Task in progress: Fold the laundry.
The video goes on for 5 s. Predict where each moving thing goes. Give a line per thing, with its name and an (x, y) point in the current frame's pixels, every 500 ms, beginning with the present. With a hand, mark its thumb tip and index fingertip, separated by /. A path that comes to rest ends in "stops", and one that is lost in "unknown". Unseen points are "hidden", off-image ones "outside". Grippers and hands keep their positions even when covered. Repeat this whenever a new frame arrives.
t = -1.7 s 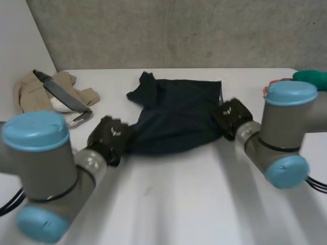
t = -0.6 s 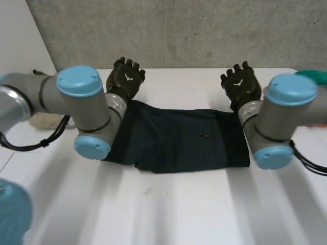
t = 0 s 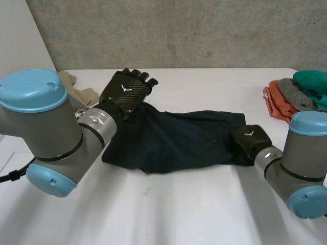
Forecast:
dark navy shorts: (174, 139) (175, 143) (176, 147) (177, 151) (177, 151) (175, 144) (243, 70) (304, 57) (315, 78) (317, 77) (318, 77)
folded green garment: (317, 89) (317, 89) (317, 89) (317, 89) (317, 89) (317, 89) (317, 89) (317, 94) (317, 97) (318, 96) hidden
left robot hand: (138, 113)/(157, 82) (142, 129)/(159, 95) (146, 145)/(161, 108) (151, 161)/(162, 121) (155, 106)/(178, 54) (184, 117)/(226, 62) (194, 82)/(235, 28) (195, 69)/(235, 1) (198, 79)/(238, 1) (205, 79)/(244, 0) (100, 45)/(119, 5)
right robot hand: (238, 157)/(230, 139) (226, 159)/(217, 133) (214, 160)/(203, 128) (202, 161)/(190, 122) (200, 145)/(183, 110) (185, 165)/(173, 137) (247, 82)/(235, 59) outside outside outside (250, 101)/(229, 46)

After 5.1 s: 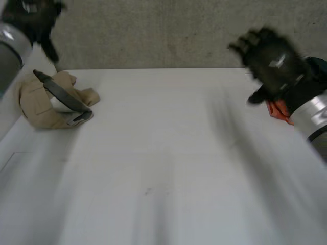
khaki shorts: (54, 100) (54, 99) (133, 127) (167, 146) (173, 156) (180, 149) (186, 151) (189, 146) (188, 110) (196, 70) (178, 58)
left robot hand: (56, 62)/(65, 7) (65, 107)/(70, 92) (161, 119)/(170, 98) (158, 122)/(172, 94) (105, 123)/(123, 90) (116, 133)/(129, 113) (109, 161)/(121, 130) (99, 173)/(111, 132) (98, 104)/(106, 83) (99, 39)/(107, 24) (105, 59)/(112, 43)
right robot hand: (250, 101)/(229, 46) (244, 160)/(220, 115) (258, 149)/(239, 102) (251, 164)/(236, 115) (235, 178)/(224, 131) (241, 117)/(235, 92) (233, 119)/(217, 89) (222, 123)/(199, 88) (222, 76)/(212, 56) (247, 37)/(240, 18) (231, 58)/(223, 38)

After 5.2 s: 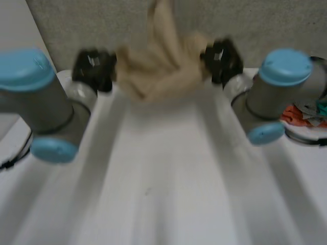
khaki shorts: (163, 61) (176, 122) (176, 122) (176, 122) (175, 117) (175, 117) (178, 108) (184, 76) (185, 36) (177, 114) (170, 176)
left robot hand: (108, 89)/(115, 71) (109, 164)/(119, 127) (110, 165)/(125, 134) (113, 157)/(128, 130) (109, 148)/(123, 120) (116, 155)/(129, 128) (110, 112)/(122, 91) (82, 15)/(93, 5) outside outside (121, 216)/(138, 197)
right robot hand: (215, 82)/(203, 61) (223, 148)/(206, 118) (235, 168)/(220, 133) (224, 158)/(210, 130) (222, 134)/(210, 113) (223, 139)/(211, 118) (231, 111)/(219, 88) (261, 43)/(245, 18) outside outside (240, 202)/(226, 186)

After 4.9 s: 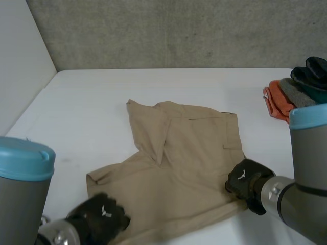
khaki shorts: (171, 176) (166, 176) (165, 168) (163, 163) (162, 161) (162, 160) (181, 186) (192, 166) (195, 159) (197, 144) (198, 130)
left robot hand: (113, 239)/(128, 223) (152, 125)/(179, 95) (134, 120)/(143, 107) (105, 142)/(116, 114) (105, 198)/(118, 161) (115, 234)/(128, 212) (123, 244)/(136, 244) (133, 132)/(150, 100) (143, 155)/(158, 123) (148, 143)/(160, 116) (145, 109)/(155, 83)
right robot hand: (241, 202)/(227, 187) (236, 202)/(220, 183) (237, 197)/(220, 178) (234, 181)/(216, 157) (231, 173)/(215, 146) (231, 168)/(217, 142) (266, 227)/(247, 209) (254, 149)/(242, 129) (249, 134)/(239, 114) (244, 120)/(235, 99) (246, 116)/(236, 95)

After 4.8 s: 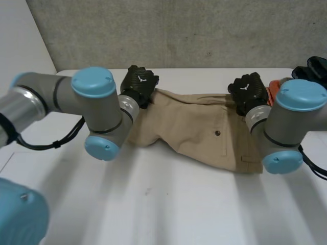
khaki shorts: (197, 129) (200, 132) (203, 135) (194, 133) (185, 136) (182, 140) (179, 141) (178, 139) (205, 112) (306, 46) (314, 96)
left robot hand: (146, 105)/(156, 84) (142, 114)/(154, 82) (138, 122)/(153, 80) (124, 120)/(137, 73) (144, 107)/(156, 57) (159, 123)/(171, 77) (161, 142)/(177, 100) (188, 104)/(226, 47) (189, 98)/(227, 44) (188, 57)/(224, 3) (188, 84)/(224, 15)
right robot hand: (240, 111)/(230, 91) (255, 124)/(246, 102) (271, 136)/(261, 114) (206, 121)/(194, 124) (195, 116)/(183, 94) (216, 134)/(206, 88) (210, 155)/(198, 115) (198, 167)/(180, 127) (214, 115)/(203, 90) (312, 36)/(296, 13) outside

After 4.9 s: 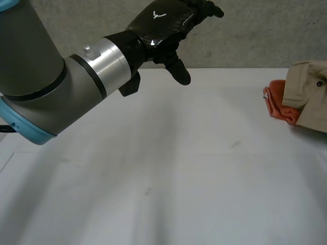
khaki shorts: (314, 96) (315, 96) (316, 97) (293, 105) (175, 148) (175, 153) (161, 123) (146, 97) (160, 143) (158, 81) (160, 103)
left robot hand: (187, 83)/(222, 15) (191, 85)/(229, 14) (196, 87)/(235, 14) (171, 85)/(196, 16) (117, 79)/(124, 17) (115, 124)/(123, 85) (143, 116)/(154, 94) (171, 106)/(186, 75) (113, 143)/(126, 102) (89, 51)/(97, 30) (94, 109)/(105, 92)
right robot hand: outside outside outside outside (185, 130)/(166, 84) (232, 137)/(217, 91) (245, 149)/(230, 105) (244, 142)/(230, 99) (217, 146)/(200, 106) (217, 55)/(208, 28) (221, 100)/(211, 80)

